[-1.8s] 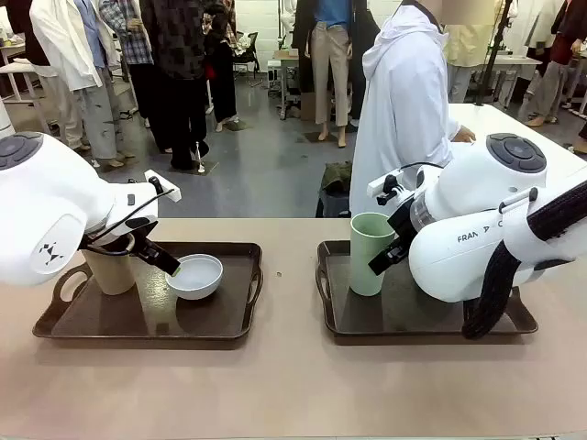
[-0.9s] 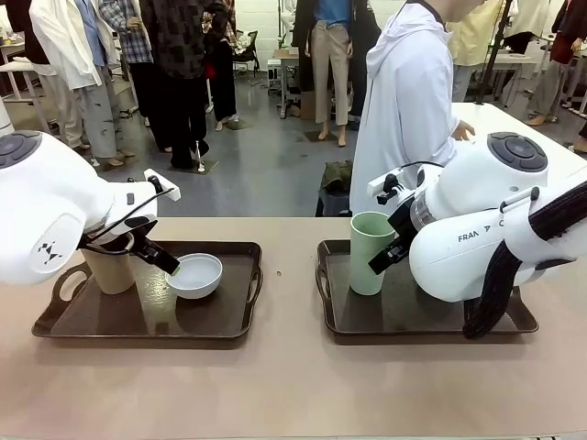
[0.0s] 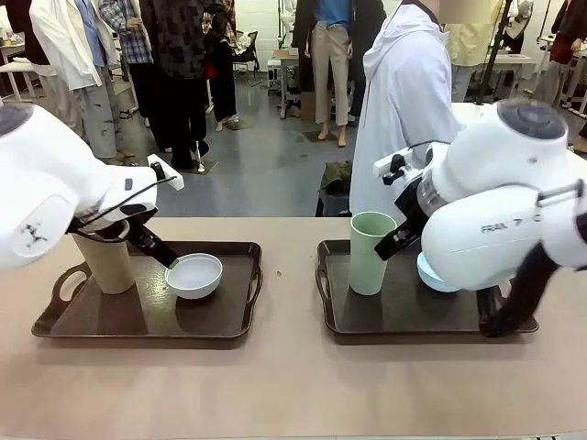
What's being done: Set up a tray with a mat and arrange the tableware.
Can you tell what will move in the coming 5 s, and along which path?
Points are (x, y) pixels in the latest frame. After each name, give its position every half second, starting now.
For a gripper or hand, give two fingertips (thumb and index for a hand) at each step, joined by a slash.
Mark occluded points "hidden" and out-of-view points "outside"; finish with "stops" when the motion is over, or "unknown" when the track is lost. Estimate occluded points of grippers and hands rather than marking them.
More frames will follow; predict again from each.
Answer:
beige cloth mat: hidden hidden hidden (466, 140) (458, 148) (405, 151) (349, 156) (287, 163) (239, 174) (209, 186) (172, 188)
hand on the left: outside outside outside (476, 143)/(479, 150) (451, 140)/(452, 150) (392, 143)/(393, 154) (330, 144)/(327, 154) (271, 147)/(263, 153) (228, 156)/(220, 160) (192, 169)/(184, 172) (145, 171)/(135, 179)
hand on the right: outside outside outside (456, 129)/(466, 132) (450, 136)/(460, 138) (406, 139)/(415, 141) (361, 145)/(369, 149) (306, 156)/(313, 165) (258, 169)/(263, 180) (234, 181)/(240, 191) (201, 178)/(211, 188)
robot's left gripper: (174, 263)/(145, 241) (140, 288)/(107, 264) (114, 270)/(71, 258) (66, 248)/(40, 256) outside outside outside stops
robot's right gripper: (412, 236)/(379, 256) (454, 261)/(407, 279) (471, 277)/(418, 287) (568, 225)/(530, 206) outside outside outside stops

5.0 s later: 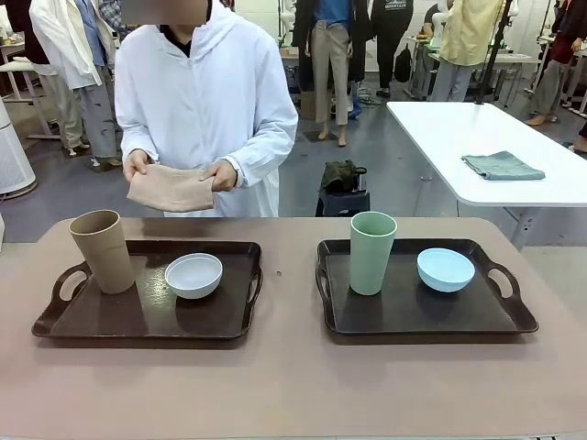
beige cloth mat: (172, 188) (171, 190) (171, 187) (172, 184) (178, 180) (190, 182) (197, 181) (202, 174) (199, 176) (204, 176) (205, 177)
hand on the left: (145, 171)/(135, 179) (135, 175)/(126, 183) (136, 172)/(127, 180) (136, 168)/(127, 177) (144, 163)/(135, 170) (150, 177)/(145, 189) (172, 182)/(164, 201) (187, 138)/(182, 161) (188, 142)/(180, 159) (190, 147)/(180, 159) (186, 151)/(177, 162)
hand on the right: (201, 178)/(211, 188) (201, 177)/(212, 187) (202, 174)/(213, 185) (203, 171)/(214, 182) (210, 168)/(220, 181) (208, 155)/(223, 166) (196, 142)/(209, 156) (188, 138)/(194, 153) (189, 138)/(178, 150) (194, 145)/(187, 152) (202, 148)/(194, 156)
robot's left gripper: outside outside outside outside outside outside outside (3, 218)/(7, 187) (11, 231)/(15, 202) (8, 224)/(12, 194) (49, 238)/(65, 204)
robot's right gripper: outside outside outside outside outside outside (528, 186)/(471, 167) (407, 152)/(347, 133) (371, 180)/(316, 165) (374, 174)/(320, 158) (333, 175)/(280, 169)

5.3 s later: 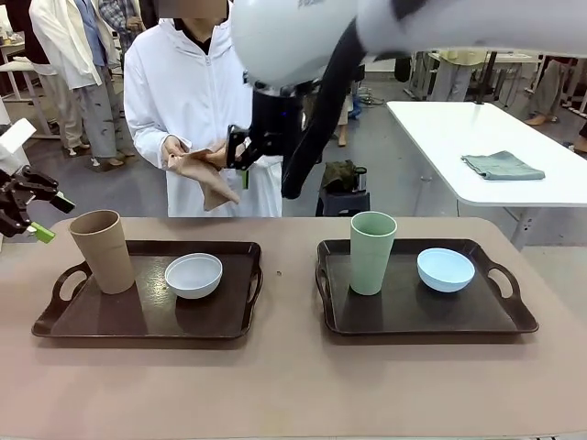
beige cloth mat: (205, 178) (200, 178) (196, 179) (198, 182) (204, 186) (212, 186) (212, 186) (209, 180) (209, 169) (202, 148) (202, 166)
hand on the left: (184, 154)/(175, 163) (178, 154)/(179, 167) (171, 151)/(174, 166) (180, 150)/(180, 163) (198, 149)/(198, 160) (200, 152)/(200, 163) (191, 154)/(191, 166) (178, 153)/(173, 161) (168, 145)/(158, 148) (160, 126)/(149, 130) (152, 142)/(142, 147)
hand on the right: (207, 149)/(198, 158) (224, 154)/(218, 164) (228, 159)/(221, 168) (221, 156)/(217, 166) (211, 149)/(212, 161) outside outside outside (262, 191)/(264, 200) (253, 118)/(260, 123) (256, 129)/(262, 135)
robot's left gripper: (51, 240)/(72, 212) (41, 226)/(65, 199) (41, 226)/(65, 199) (37, 232)/(65, 203) (36, 255)/(65, 226) (51, 260)/(75, 234) (72, 256)/(93, 232) (86, 260)/(107, 237) (88, 260)/(108, 237) (93, 263)/(112, 240) (116, 263)/(121, 257)
robot's right gripper: (297, 183)/(247, 184) (280, 199)/(234, 206) (279, 197)/(233, 203) (279, 197)/(232, 204) (265, 215)/(220, 222) (253, 227)/(209, 234) (255, 243)/(213, 248) (246, 253)/(204, 256) (246, 252)/(204, 256) (241, 258)/(200, 261) (222, 269)/(212, 269)

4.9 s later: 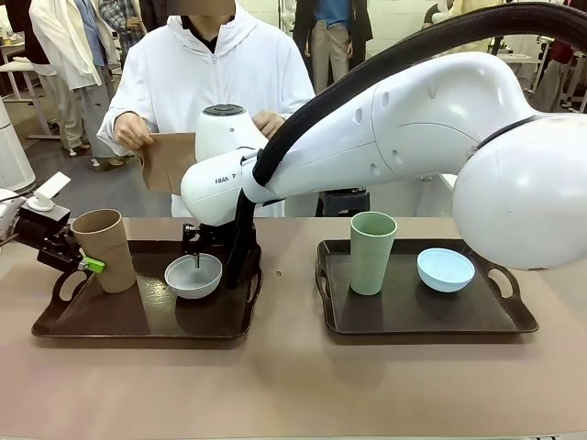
tan cup: (105, 250) (107, 249) (107, 248) (81, 197) (51, 149) (36, 128) stops
white bowl: (194, 276) (194, 276) (188, 270) (176, 237) (159, 201) (143, 185) stops
beige cloth mat: (202, 164) (202, 175) (204, 171) (209, 173) (200, 157) (181, 159) (166, 207) (151, 255) (147, 303) stops
hand on the left: (152, 141)/(142, 146) (152, 147)/(142, 151) (144, 112)/(135, 116) (137, 111)/(130, 118) (116, 90)/(109, 97) (86, 95)/(82, 104) (61, 171)/(57, 181) (26, 254)/(23, 268) (40, 307)/(27, 327) (87, 246)/(78, 259) (99, 233)/(90, 241)
hand on the right: (256, 128)/(261, 134) (256, 132)/(262, 137) (250, 117)/(256, 123) (269, 118)/(272, 125) (273, 92)/(277, 100) (268, 95)/(274, 102) (260, 168)/(267, 174) (254, 240)/(258, 247) (223, 286)/(249, 313) (256, 246)/(270, 265) (262, 229)/(269, 240)
robot's left gripper: (112, 266)/(121, 254) (114, 265)/(123, 252) (108, 267)/(123, 247) (90, 226)/(109, 207) (52, 170)/(76, 151) (36, 150)/(59, 129) (39, 153)/(63, 133) stops
robot's right gripper: (227, 267)/(208, 268) (217, 272)/(213, 273) (214, 271)/(212, 271) (207, 246)/(204, 246) (199, 195)/(196, 195) (187, 183)/(184, 183) stops

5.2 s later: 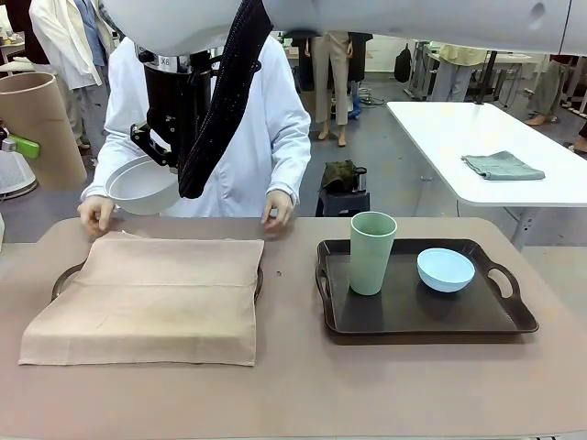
tan cup: (38, 130) (38, 130) (51, 160) (74, 209) (86, 230) (91, 232) (101, 245) (111, 250) (117, 252) stops
white bowl: (143, 185) (143, 185) (155, 205) (176, 239) (186, 256) (188, 263) (191, 271) (195, 275) stops
hand on the left: (104, 227)/(95, 234) outside outside outside outside outside outside outside (332, 73)/(340, 73) outside outside
hand on the right: (264, 222)/(269, 230) (279, 220)/(284, 228) outside outside outside (282, 213)/(288, 219) outside outside outside outside outside
robot's left gripper: (39, 153)/(63, 133) (39, 153)/(63, 133) (49, 179)/(73, 159) (76, 242)/(99, 221) (82, 250)/(105, 228) (87, 251)/(108, 229) (102, 269)/(121, 245) (113, 271)/(129, 247) (116, 277)/(135, 249) (105, 280)/(123, 253) (62, 273)/(74, 249)
robot's right gripper: (186, 184)/(183, 184) (186, 184)/(183, 184) (204, 208)/(201, 209) (213, 241)/(210, 242) (212, 248)/(210, 249) (214, 256)/(212, 256) (218, 270)/(216, 270) (221, 275)/(219, 275) (235, 272)/(206, 274) (234, 265)/(207, 269) (240, 250)/(210, 256)

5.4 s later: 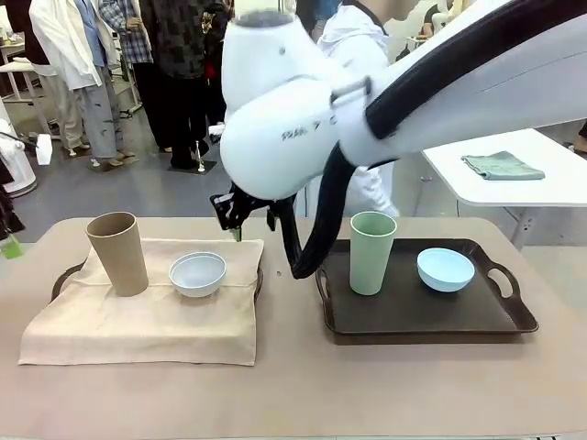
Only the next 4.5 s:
green cloth mat: (503, 167) (503, 167) (503, 167) (495, 165) (487, 164) (479, 163) (471, 163) (462, 162) (430, 167) (394, 177)
hand on the left: outside outside (512, 164)/(511, 174) (508, 165)/(508, 175) (504, 167)/(506, 175) (492, 166)/(494, 174) (469, 161)/(469, 170) (446, 156)/(444, 167) (411, 158)/(410, 170) (367, 166)/(364, 176)
hand on the right: outside (441, 143)/(450, 141) (472, 150)/(480, 148) (471, 150)/(479, 148) (470, 149)/(479, 149) (465, 148)/(475, 150) (457, 148)/(466, 150) (448, 147)/(458, 151) (431, 153)/(440, 155) (409, 163)/(418, 165)
robot's left gripper: (19, 257)/(23, 234) (16, 234)/(1, 214) (65, 183)/(41, 174) (60, 194)/(37, 182) (60, 194)/(37, 182) (60, 194)/(37, 182) (75, 191)/(45, 188) (84, 177)/(57, 187) (43, 154)/(27, 182) (16, 163)/(1, 193)
robot's right gripper: (267, 229)/(235, 238) (306, 218)/(269, 227) (313, 217)/(271, 221) (312, 221)/(271, 226) (312, 221)/(270, 226) (312, 220)/(271, 226) (375, 195)/(340, 197) (452, 185)/(421, 172) (514, 208)/(491, 186) (549, 214)/(526, 190)

